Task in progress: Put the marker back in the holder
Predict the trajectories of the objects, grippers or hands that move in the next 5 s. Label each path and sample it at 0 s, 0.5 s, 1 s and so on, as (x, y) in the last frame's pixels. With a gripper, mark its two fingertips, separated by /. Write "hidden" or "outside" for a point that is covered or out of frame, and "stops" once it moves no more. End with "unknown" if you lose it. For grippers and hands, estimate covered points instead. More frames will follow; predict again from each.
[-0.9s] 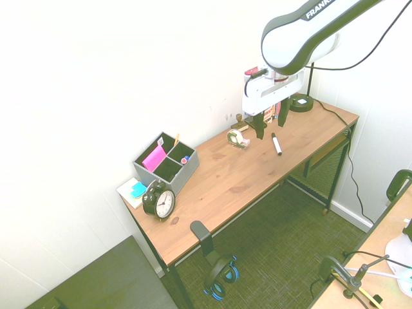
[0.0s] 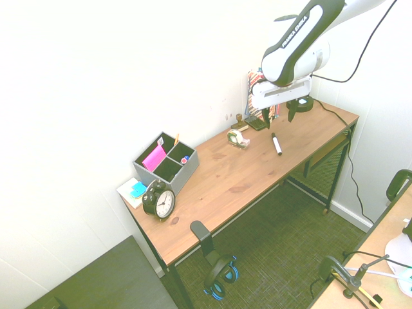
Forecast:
white marker with black cap: (277, 144) (277, 144) (277, 144) (277, 144) (277, 145) (272, 128) (243, 137) (208, 152) (173, 167) (169, 173) (170, 177)
robot gripper: (268, 129)/(290, 122) (267, 137)/(286, 131) (266, 144)/(282, 141) (268, 149)/(281, 146) (274, 148)/(280, 146) (270, 130)/(276, 129) (240, 138)/(247, 138) (205, 153)/(211, 154) (170, 168)/(176, 169) (165, 165)/(176, 167) (165, 160)/(182, 163)

